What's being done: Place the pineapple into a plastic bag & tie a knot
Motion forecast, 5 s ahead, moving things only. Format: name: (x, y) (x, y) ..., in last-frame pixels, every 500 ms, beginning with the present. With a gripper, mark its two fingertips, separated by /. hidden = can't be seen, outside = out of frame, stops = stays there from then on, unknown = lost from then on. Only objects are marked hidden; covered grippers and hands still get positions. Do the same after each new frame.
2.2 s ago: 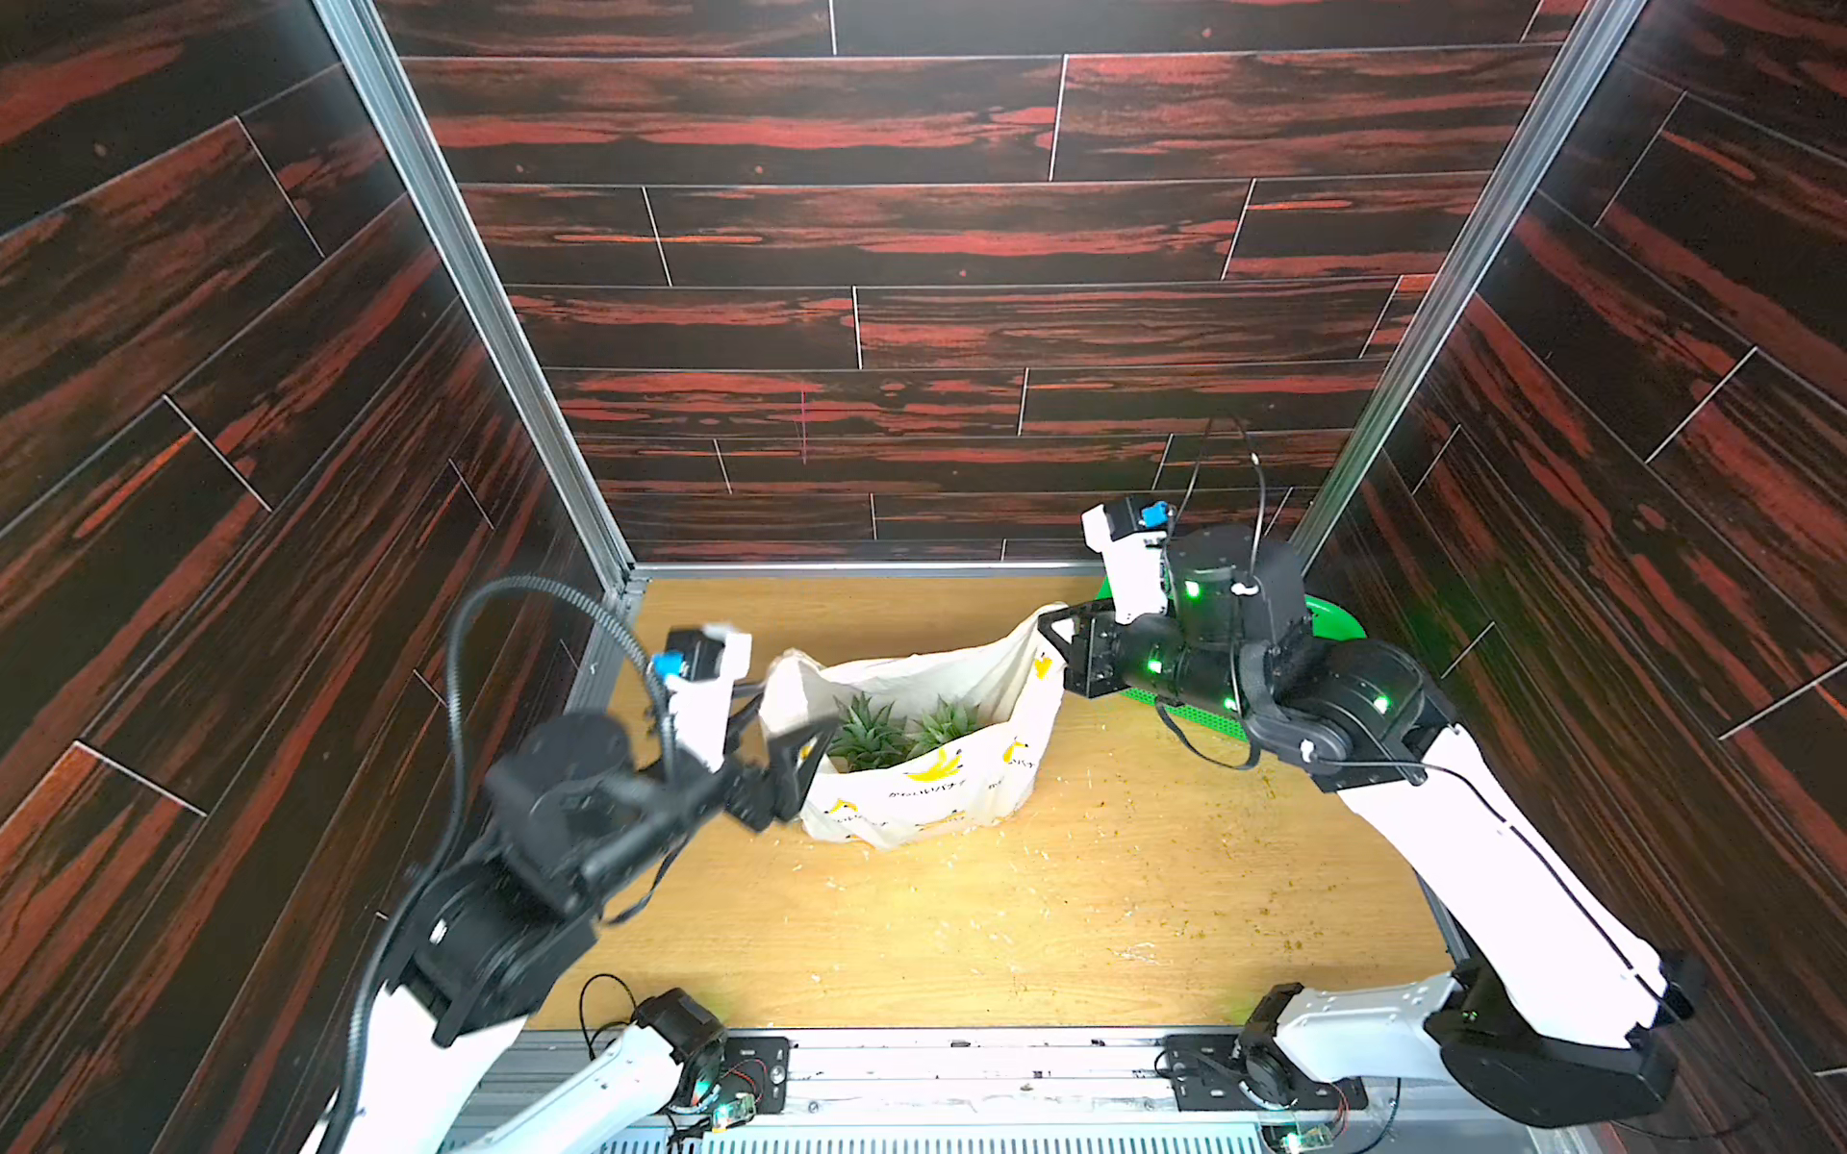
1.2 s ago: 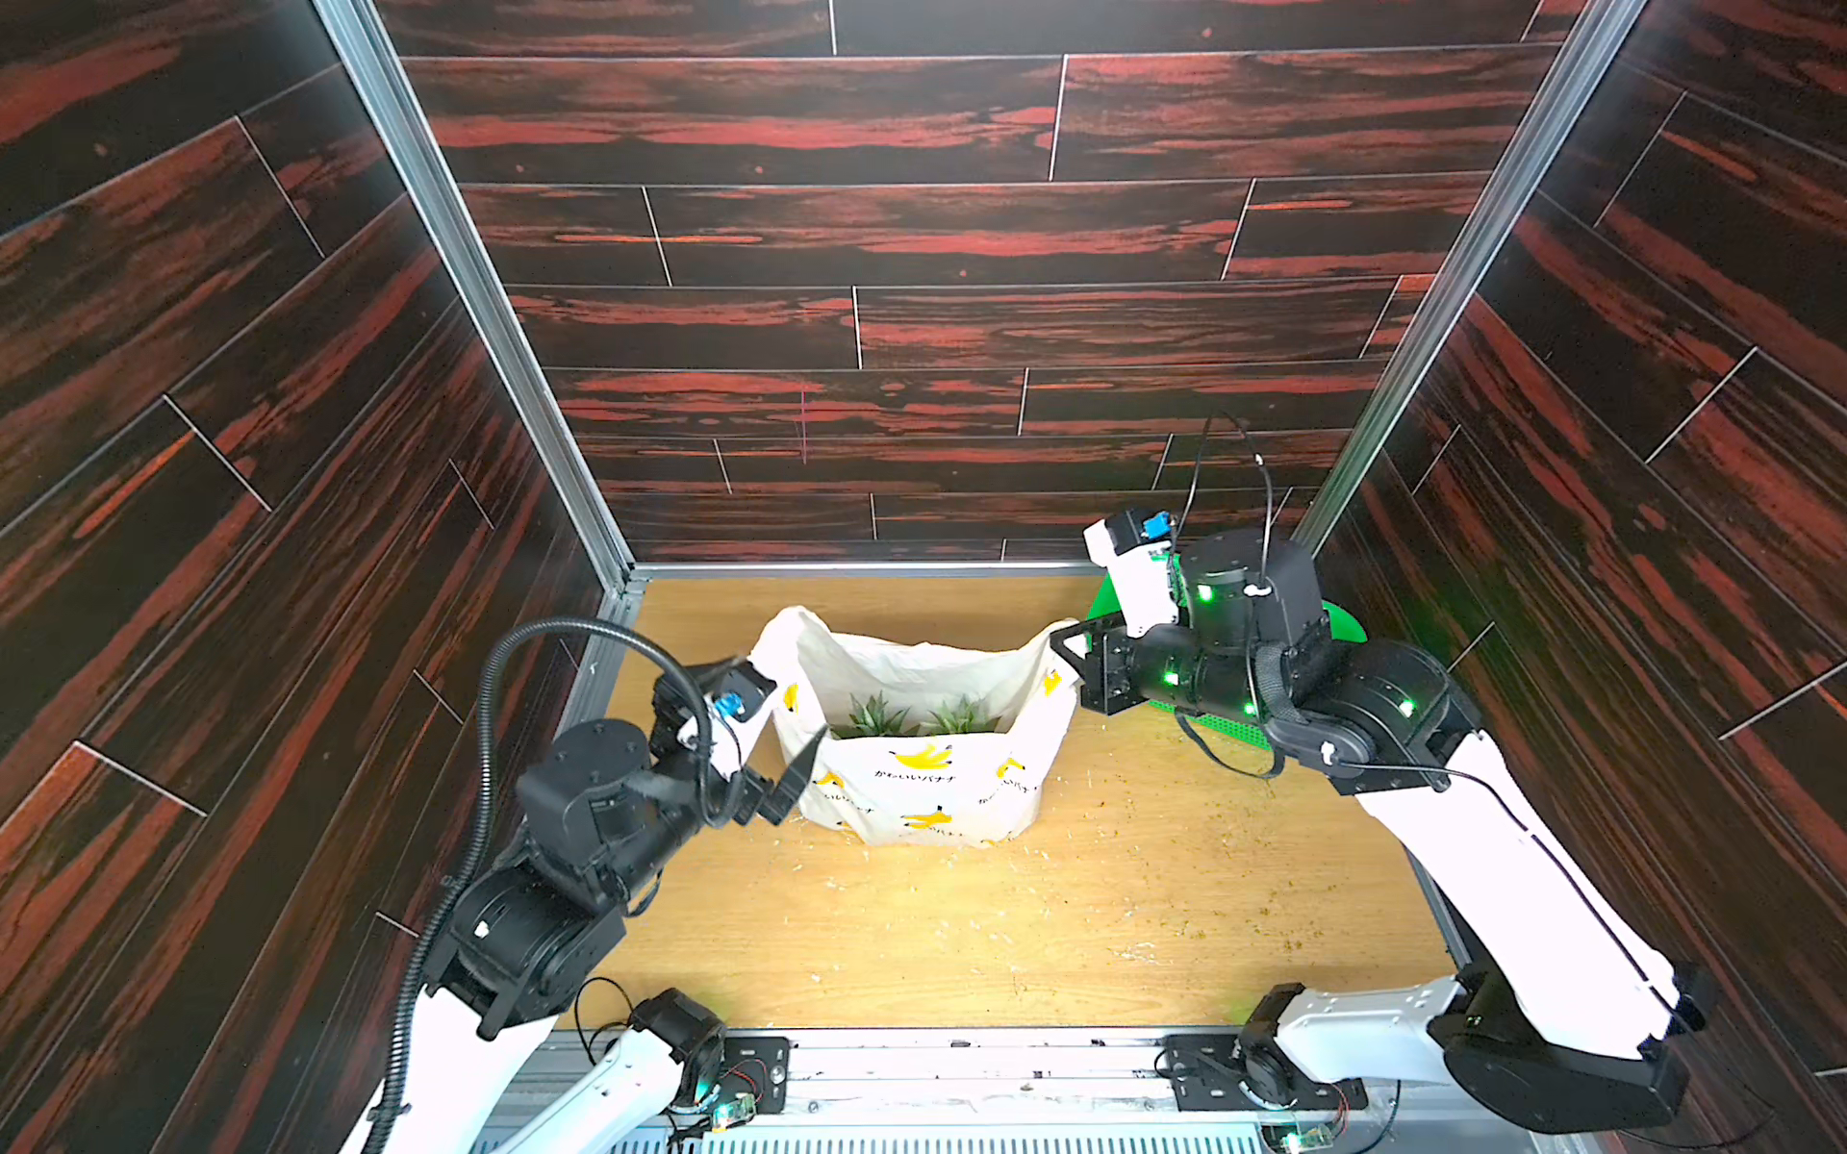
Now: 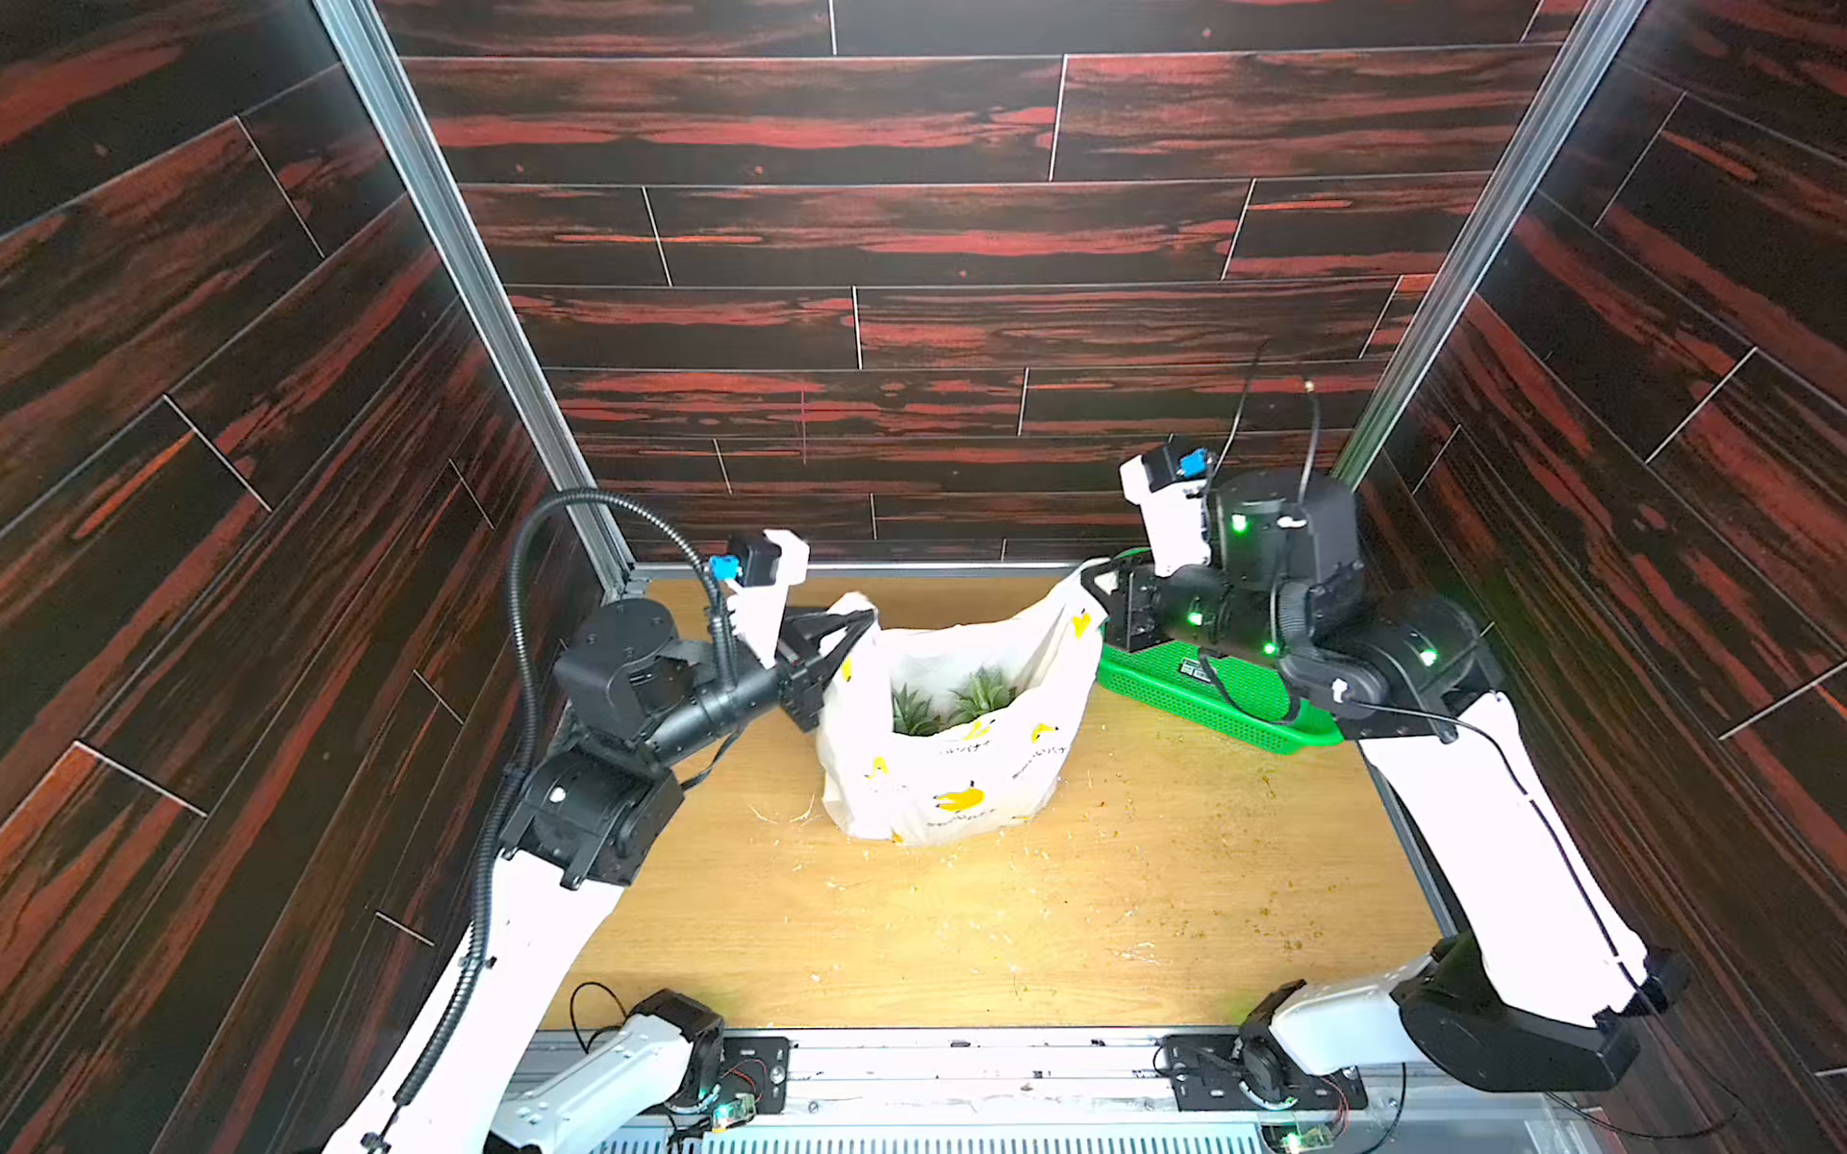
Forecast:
robot's left gripper: (870, 611)/(870, 612) (921, 629)/(922, 630) (847, 604)/(894, 667) (842, 640)/(883, 729) (867, 648)/(892, 721) (879, 682)/(879, 683) (876, 682)/(876, 682) (875, 681)/(875, 681) (876, 680)/(876, 681) (877, 680)/(877, 680) (878, 663)/(879, 664)
robot's right gripper: (1085, 575)/(1086, 575) (1096, 608)/(1097, 607) (1099, 607)/(1101, 607) (1089, 607)/(1090, 607) (1085, 608)/(1086, 608) (1081, 609)/(1084, 608) (1122, 630)/(1193, 582) (1117, 676)/(1158, 607) (1096, 654)/(1101, 586) (1058, 652)/(1051, 604) (1017, 658)/(1017, 657)

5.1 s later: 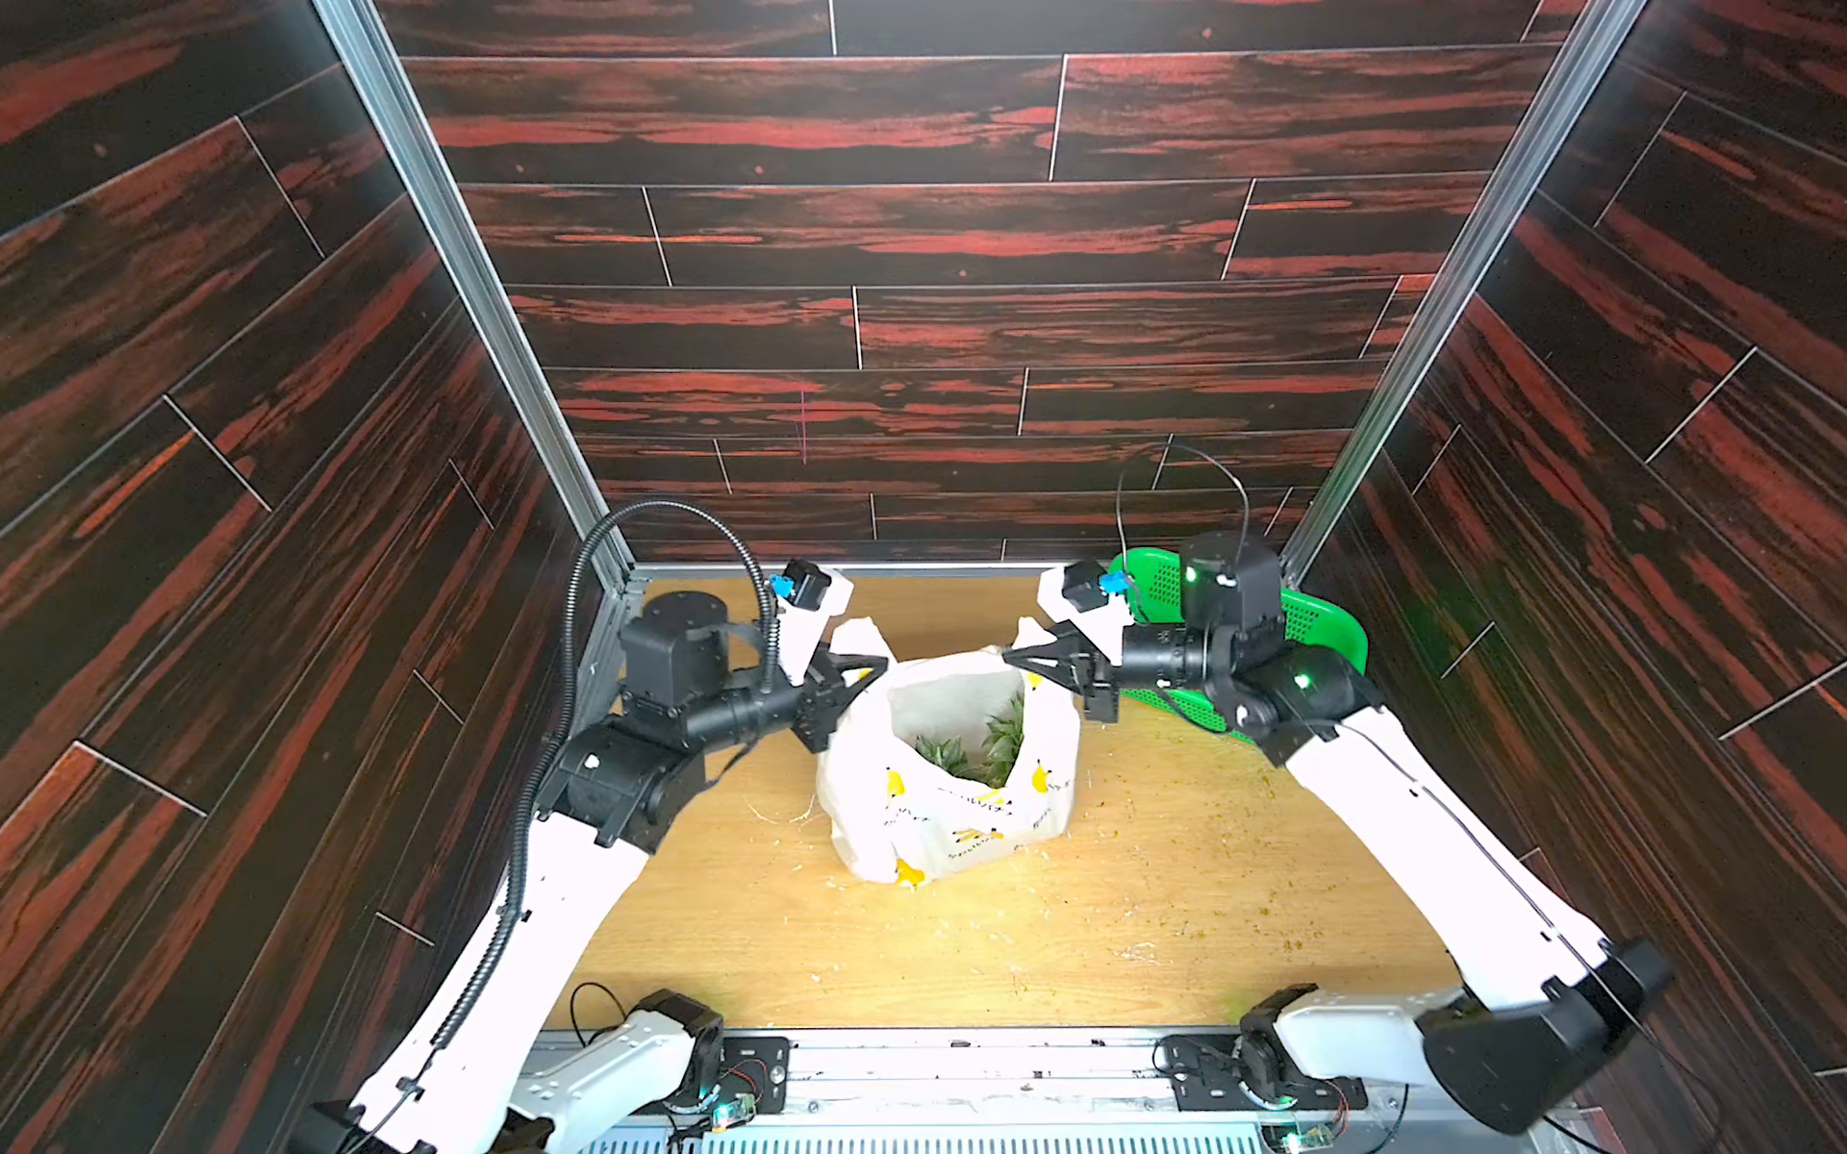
robot's left gripper: (887, 663)/(887, 664) (925, 673)/(926, 673) (854, 695)/(896, 733) (840, 693)/(870, 744) (867, 686)/(879, 730) (890, 664)/(890, 665) (900, 610)/(900, 610) (917, 624)/(924, 626) (842, 638)/(877, 678) (808, 668)/(837, 718) (835, 663)/(851, 699)
robot's right gripper: (1005, 656)/(1005, 655) (980, 656)/(981, 654) (1009, 658)/(1010, 657) (1009, 658)/(1010, 656) (1008, 649)/(1009, 648) (1016, 624)/(1017, 623) (1034, 612)/(1035, 611) (1032, 628)/(1033, 627) (1024, 624)/(1025, 623) stops

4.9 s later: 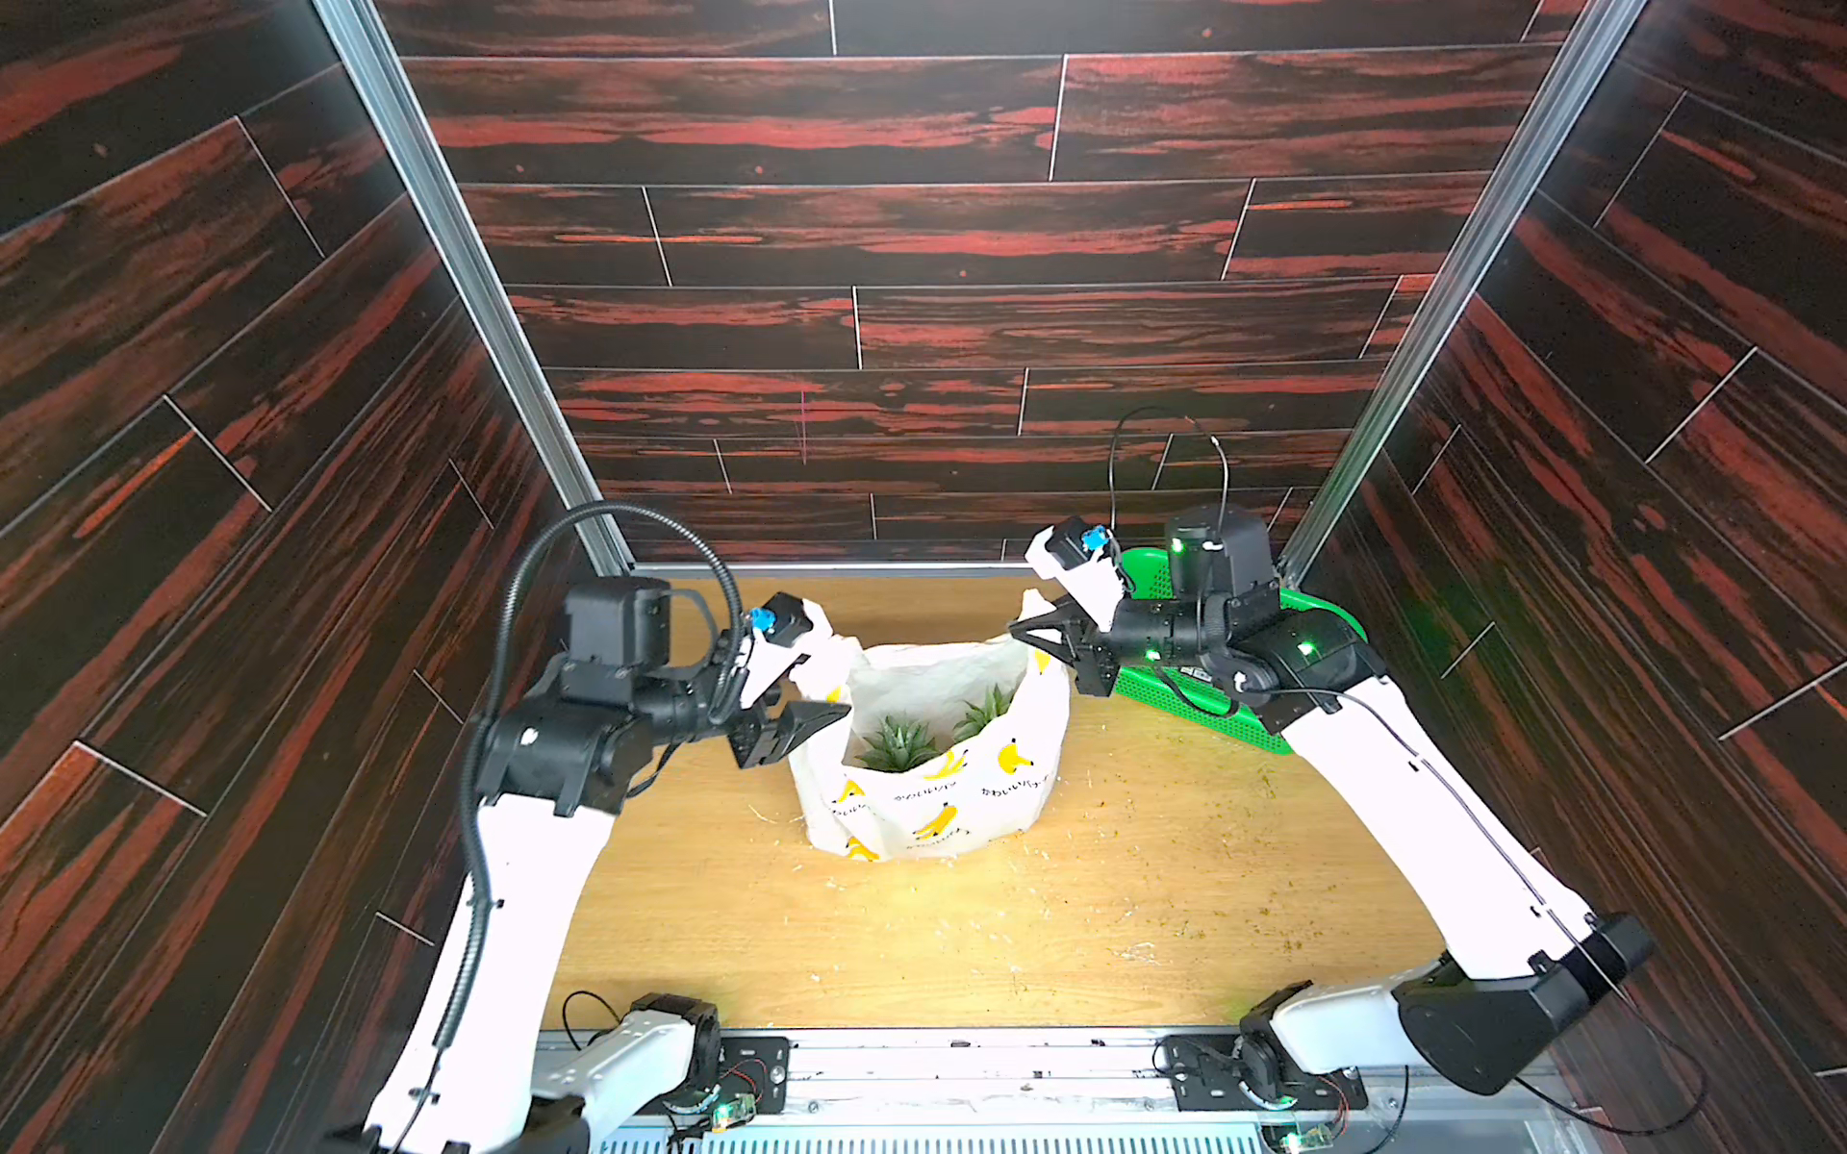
robot's left gripper: (825, 663)/(847, 708) (858, 660)/(858, 660) (894, 635)/(895, 635) (906, 648)/(907, 648) (919, 660)/(920, 660) (931, 669)/(932, 669) (937, 670)/(938, 671) (941, 670)/(941, 671) (940, 669)/(940, 669) (893, 657)/(931, 698) (954, 698)/(992, 755)
robot's right gripper: (1013, 630)/(1013, 629) (1013, 629)/(1013, 628) (1018, 617)/(1019, 615) (1012, 671)/(1028, 640) (1036, 627)/(1073, 561) (969, 621)/(984, 567) (922, 642)/(925, 591) (899, 644)/(902, 609) (898, 635)/(898, 634) (898, 617)/(898, 616) (899, 604)/(899, 603)

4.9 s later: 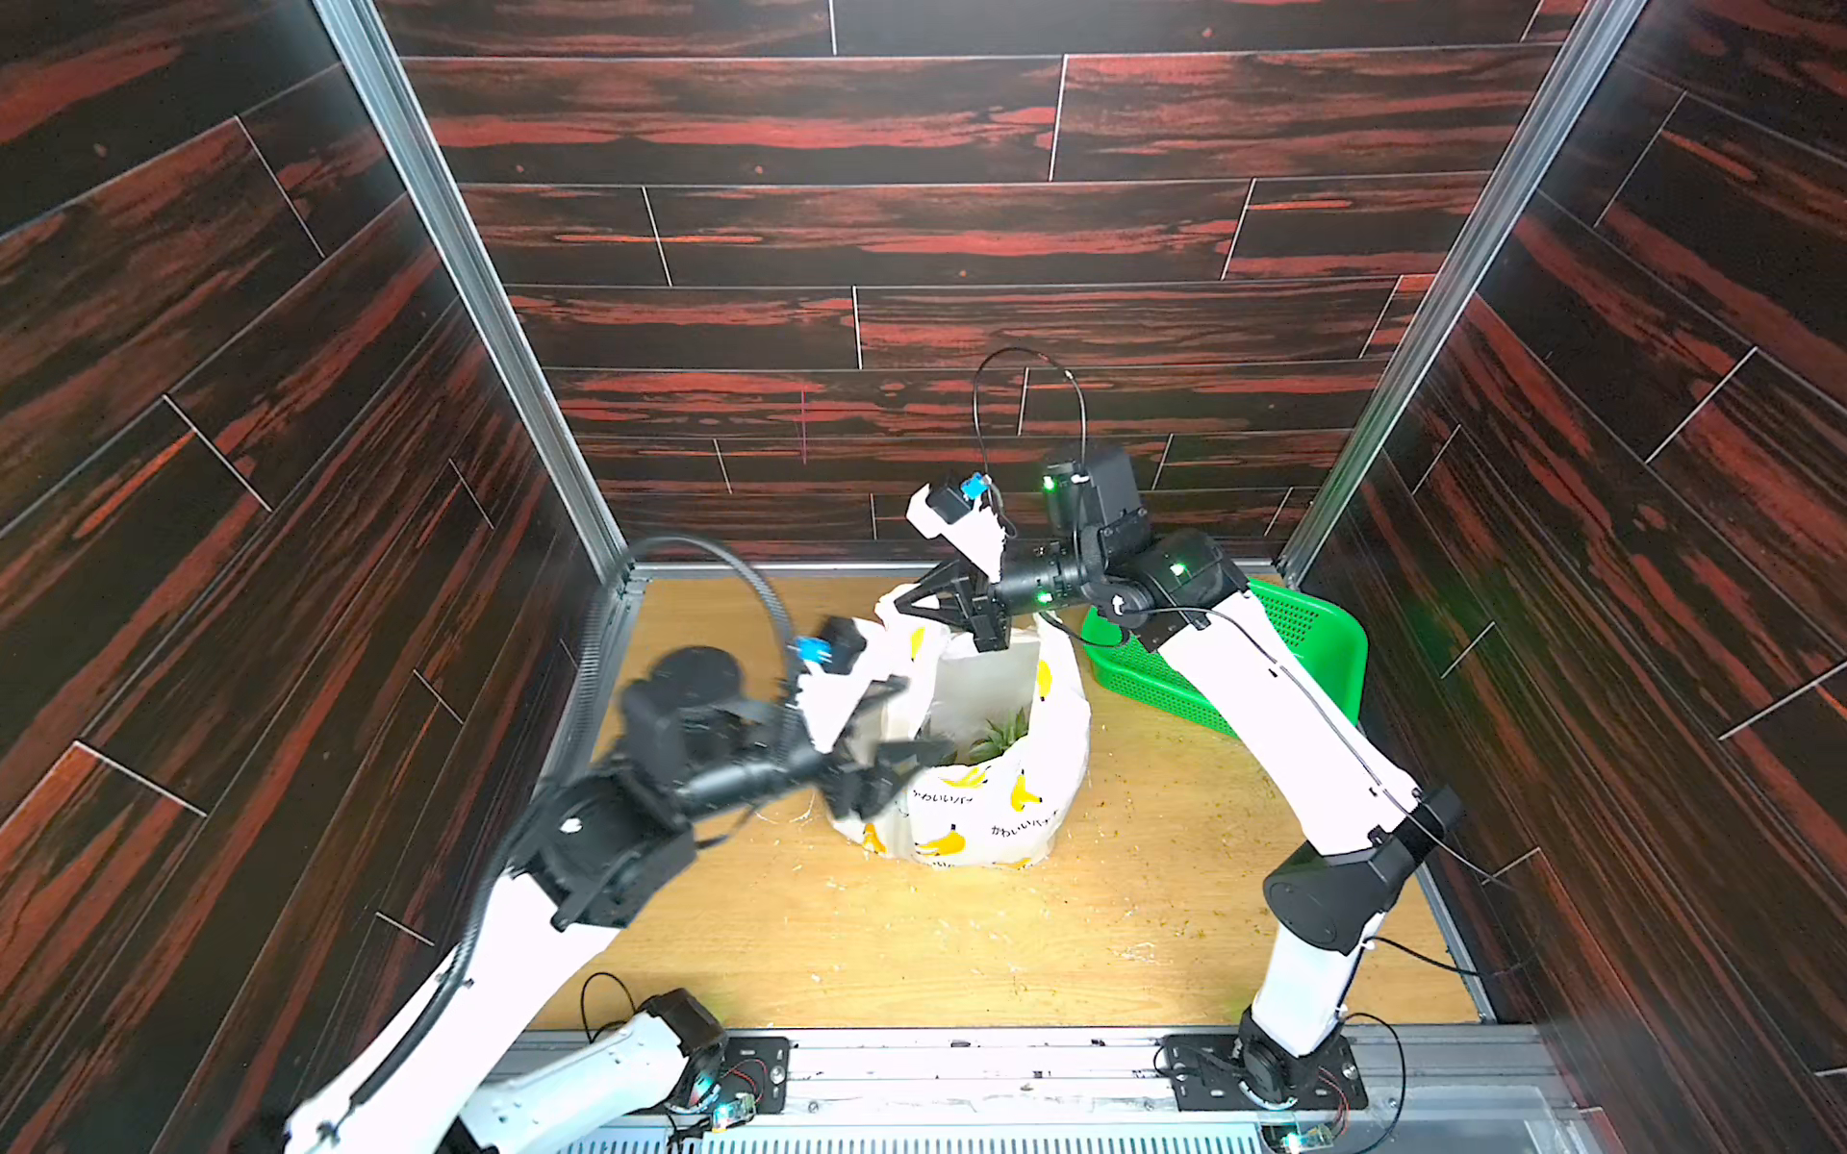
robot's left gripper: (913, 686)/(951, 742) (1009, 677)/(1060, 718) (1025, 648)/(1070, 672) (1040, 663)/(1064, 675) (1034, 687)/(1035, 687) (989, 729)/(990, 730) (963, 745)/(964, 746) (947, 711)/(987, 737) (928, 700)/(977, 740) (902, 663)/(940, 750) (966, 663)/(987, 756)
robot's right gripper: (898, 605)/(899, 604) (900, 603)/(901, 602) (907, 596)/(908, 595) (911, 591)/(912, 590) (911, 592)/(911, 590) (930, 618)/(931, 617) (948, 633)/(948, 632) (938, 650)/(939, 649) stops

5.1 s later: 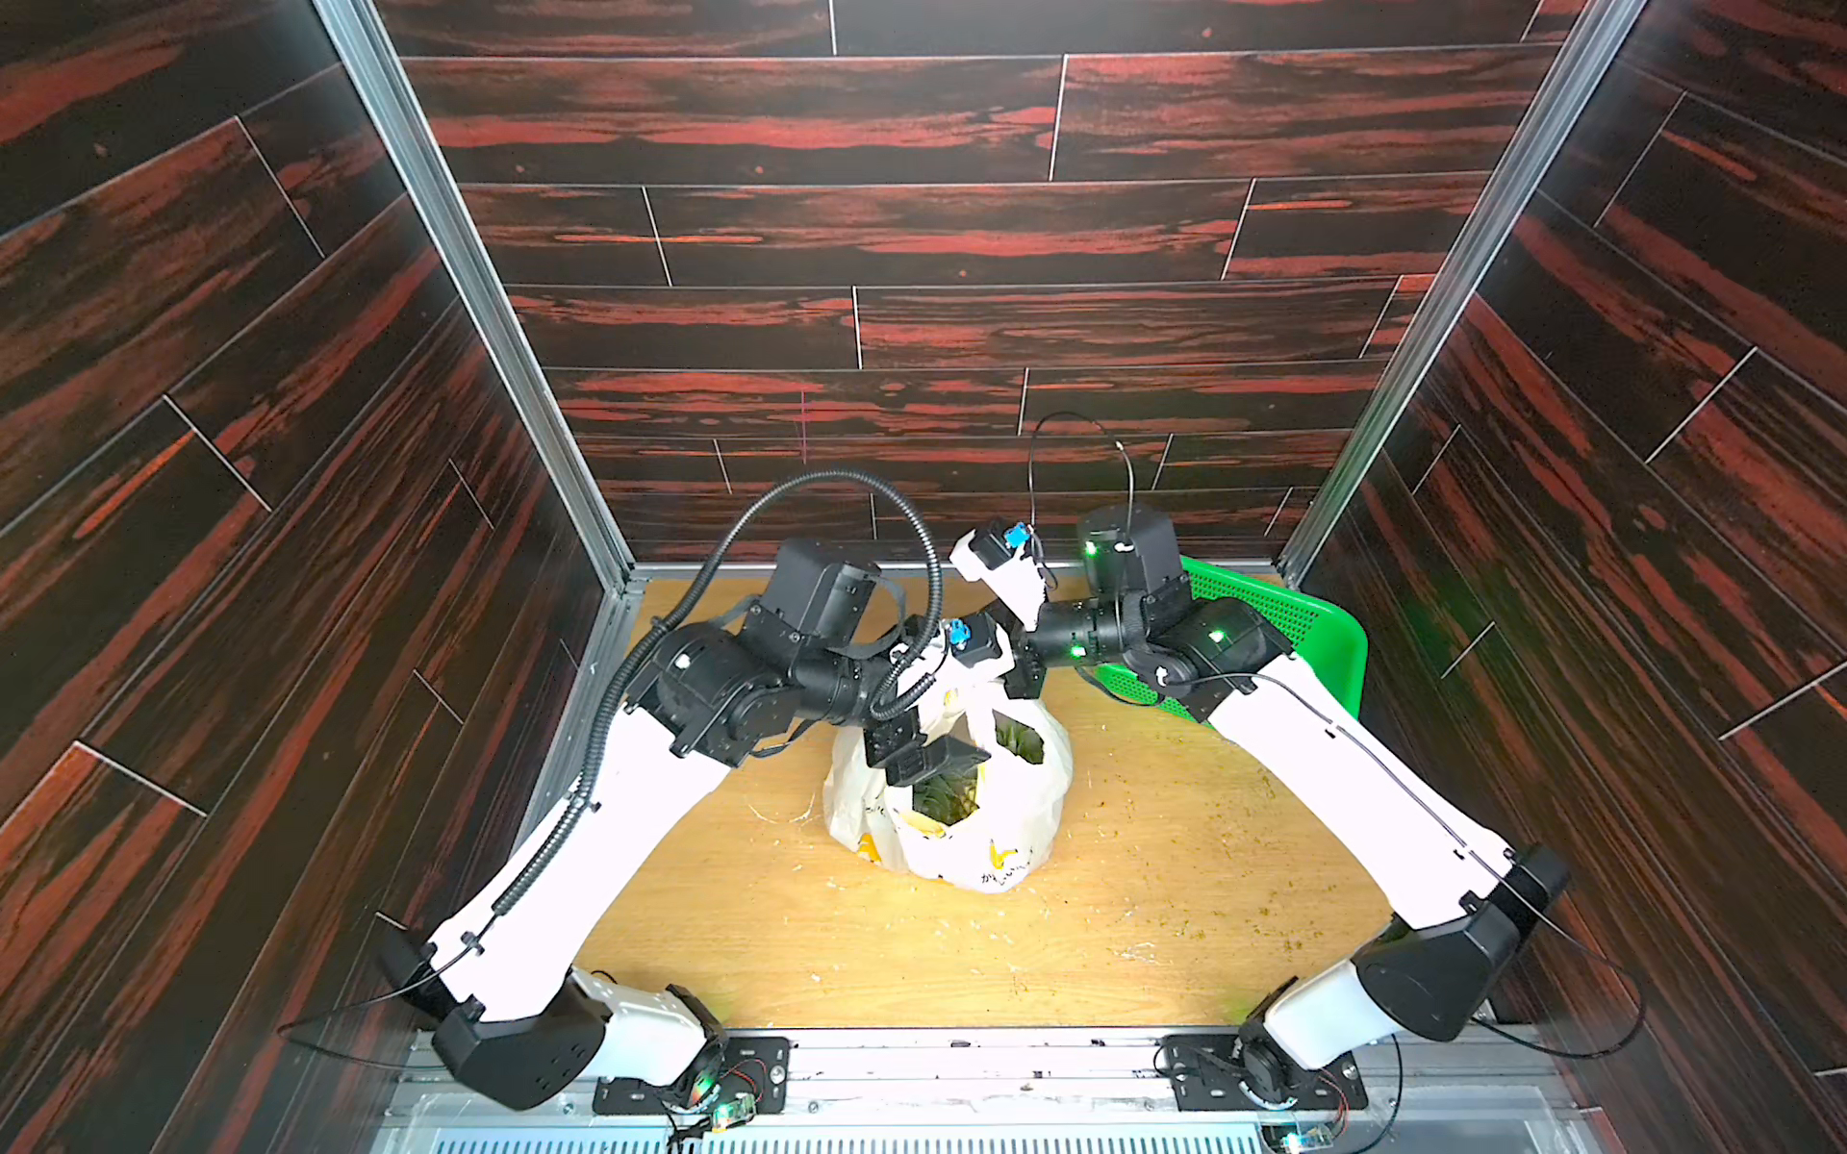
robot's left gripper: (971, 676)/(986, 757) (986, 688)/(1000, 769) (1000, 702)/(1009, 754) (985, 747)/(985, 748) (955, 717)/(956, 717) stops
robot's right gripper: (936, 646)/(937, 645) (936, 649)/(936, 648) (936, 649)/(936, 648) (938, 647)/(939, 646) (951, 650)/(952, 649) (955, 646)/(955, 644) (953, 690)/(953, 689) (957, 767)/(957, 765) (947, 786)/(947, 785) (963, 796)/(963, 795) (978, 764)/(978, 762)

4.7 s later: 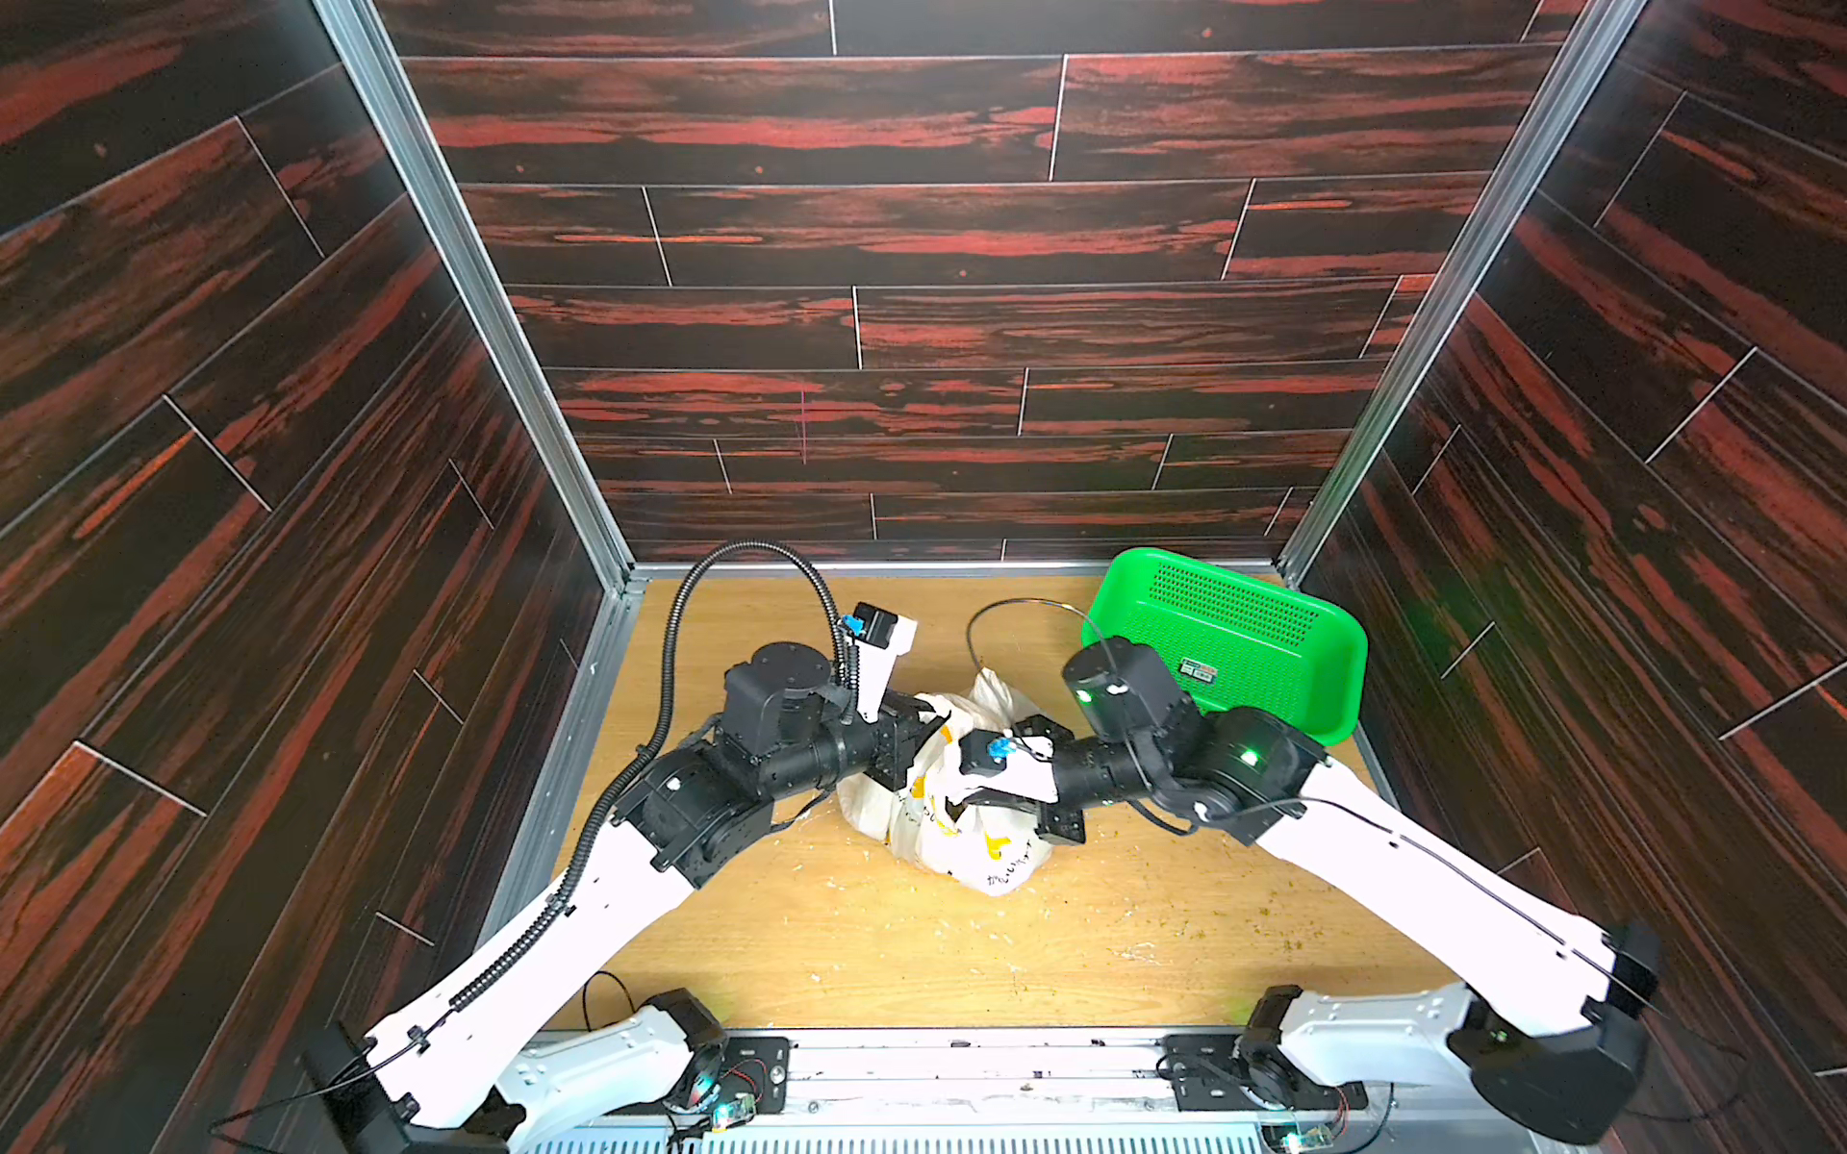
robot's right gripper: (966, 803)/(966, 801) (971, 736)/(971, 734) (988, 689)/(988, 688) (1005, 657)/(1006, 656) (1014, 639)/(1015, 638) (1013, 639)/(1014, 638) (998, 710)/(998, 709) (962, 765)/(962, 764) (967, 780)/(968, 779) (983, 750)/(984, 749) (963, 710)/(964, 709)

